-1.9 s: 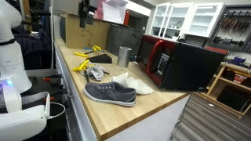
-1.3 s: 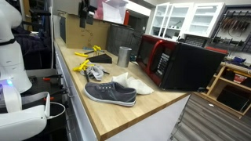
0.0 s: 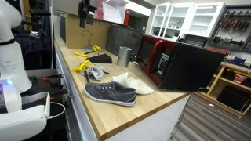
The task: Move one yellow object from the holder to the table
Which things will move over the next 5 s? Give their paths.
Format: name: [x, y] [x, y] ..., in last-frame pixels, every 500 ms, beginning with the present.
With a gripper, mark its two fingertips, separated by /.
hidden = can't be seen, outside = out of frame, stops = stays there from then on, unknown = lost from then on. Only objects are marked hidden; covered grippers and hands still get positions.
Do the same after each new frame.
gripper: [91, 24]/[84, 27] [91, 24]/[84, 28] [91, 24]/[84, 28] [91, 24]/[84, 27] [91, 24]/[84, 28] [101, 30]/[94, 32] [108, 38]/[104, 36] [107, 42]/[105, 41] [107, 44]/[104, 42] [108, 46]/[105, 43] [107, 47]/[103, 44]

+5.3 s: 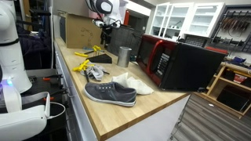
gripper: [106, 48]/[102, 44] [105, 49]/[101, 45] [104, 50]/[100, 46] [103, 51]/[99, 47] [103, 51]/[99, 47] [103, 51]/[99, 47] [102, 51]/[99, 47] [102, 51]/[100, 47] [102, 50]/[100, 47] stops

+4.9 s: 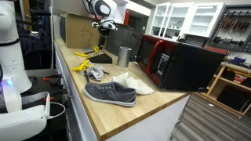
yellow T-handle hex key: [98, 50] [97, 50] [98, 50] [98, 50] [98, 48] [101, 42] [108, 36] [104, 43] [99, 50] [93, 62] [87, 68]
gripper: [101, 50]/[99, 47] [100, 50]/[99, 48] [101, 50]/[100, 48] [101, 50]/[100, 48] [100, 47]/[98, 45] [104, 38]/[101, 38] [110, 31]/[107, 32] [106, 38]/[103, 42] [101, 44]/[97, 50] [97, 47]/[92, 53] [101, 42]/[97, 47]

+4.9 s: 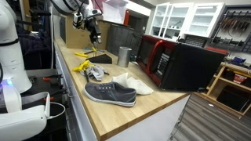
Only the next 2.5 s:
gripper: [100, 43]/[96, 48] [101, 35]/[99, 36] [103, 33]/[101, 32] [105, 38]/[101, 36] [107, 39]/[101, 37] [107, 39]/[101, 37]

